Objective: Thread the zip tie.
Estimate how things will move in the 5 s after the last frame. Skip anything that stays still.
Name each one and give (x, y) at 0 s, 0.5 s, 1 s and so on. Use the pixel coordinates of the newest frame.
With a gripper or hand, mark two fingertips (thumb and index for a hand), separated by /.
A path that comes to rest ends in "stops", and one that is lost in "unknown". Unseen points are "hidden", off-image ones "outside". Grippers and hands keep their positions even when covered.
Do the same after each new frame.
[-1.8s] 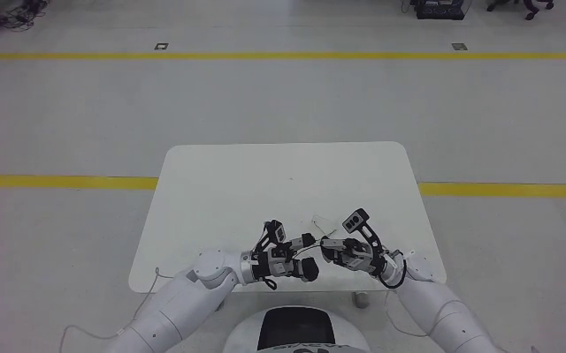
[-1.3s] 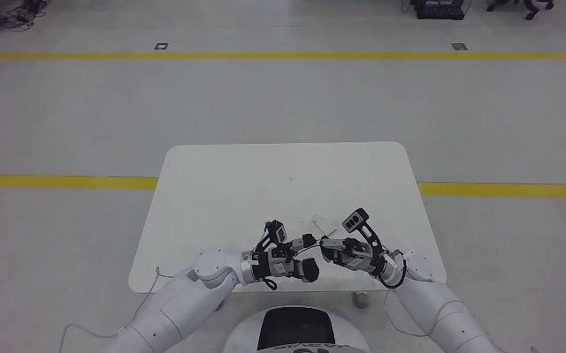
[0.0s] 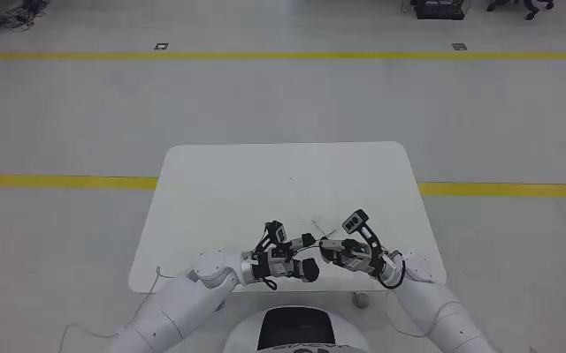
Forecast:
black zip tie: (308, 250) (310, 250) (312, 252) (313, 256) (314, 260) (313, 262) (313, 263) stops
robot's left gripper: (317, 272)/(311, 237) (319, 264)/(315, 241) (319, 261)/(316, 244) (318, 261)/(317, 246) (319, 262)/(319, 252) (320, 265)/(321, 257) (320, 266)/(322, 262) (320, 265)/(320, 261) (321, 265)/(321, 263) stops
robot's right gripper: (319, 245)/(319, 245) (322, 245)/(321, 246) (322, 250)/(322, 250) (325, 258)/(325, 258) (324, 261)/(324, 262) (324, 261)/(324, 262) (323, 264)/(323, 264) stops

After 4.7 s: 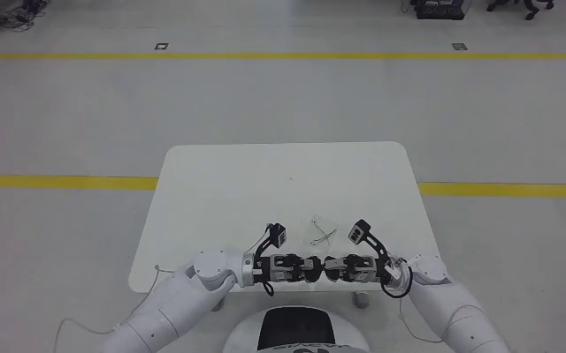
black zip tie: (311, 266) (311, 266) (311, 266) (310, 265) (308, 263) (306, 261) (293, 240) (288, 237) (281, 232) stops
robot's left gripper: (321, 267)/(321, 266) (322, 268)/(322, 266) (322, 268)/(322, 267) (322, 268)/(322, 267) (320, 265)/(320, 264) (317, 261)/(317, 260) (302, 237)/(302, 237) (299, 233)/(299, 233) (291, 230)/(291, 229) (287, 228)/(287, 228) (292, 234)/(292, 234)
robot's right gripper: (323, 267)/(323, 267) (322, 267)/(322, 267) (322, 266)/(322, 266) (321, 266)/(321, 266) (326, 256)/(322, 262) (344, 239)/(326, 266) (344, 239)/(326, 266) (344, 239)/(326, 266) (331, 220)/(335, 235) (316, 219)/(335, 221) (311, 223)/(343, 215)

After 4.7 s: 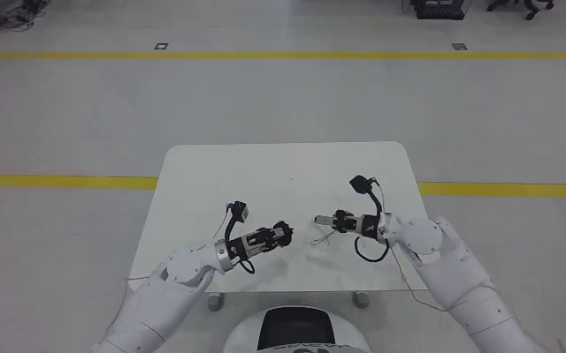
robot's right gripper: (316, 219)/(336, 220) (308, 227)/(342, 216) (307, 227)/(341, 211) (300, 232)/(334, 216) (300, 238)/(334, 218) (303, 239)/(331, 221) (311, 236)/(327, 227) (314, 237)/(328, 228) (316, 237)/(329, 229) (318, 236)/(327, 231) (321, 234)/(324, 233)

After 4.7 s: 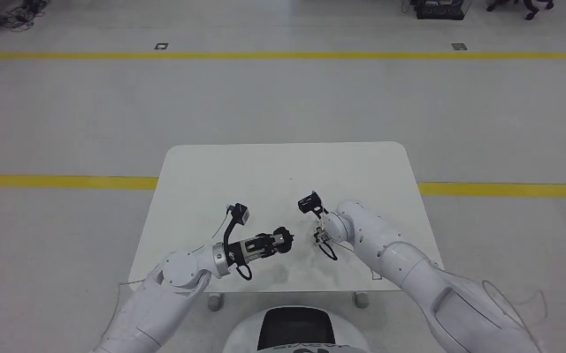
black zip tie: (323, 233) (322, 226) (322, 219) (322, 212) (320, 201) (318, 197) (311, 202) (303, 209) (299, 211) (297, 214) (296, 215)
robot's right gripper: (319, 235)/(325, 232) (322, 234)/(323, 233) (319, 225)/(319, 225) (323, 212)/(323, 212) (320, 199)/(320, 199) (316, 196)/(317, 196) (308, 199)/(309, 199) (302, 208)/(302, 207) (298, 210)/(298, 210) (296, 211)/(296, 211) (295, 214)/(295, 213)

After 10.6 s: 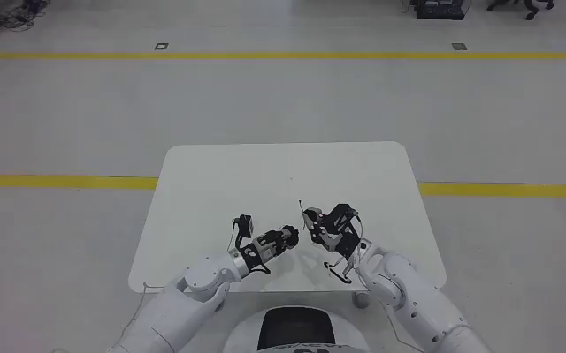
black zip tie: (287, 235) (287, 235) (285, 241) (284, 247) stops
black zip tie: (303, 215) (303, 215) (303, 215) (303, 215) (302, 217) (299, 221) (296, 223) stops
robot's right gripper: (303, 213)/(303, 213) (303, 213)/(303, 213) (303, 213)/(303, 213) (303, 213)/(303, 213) (300, 217)/(300, 217) (298, 220)/(298, 219) (295, 222)/(296, 221) stops

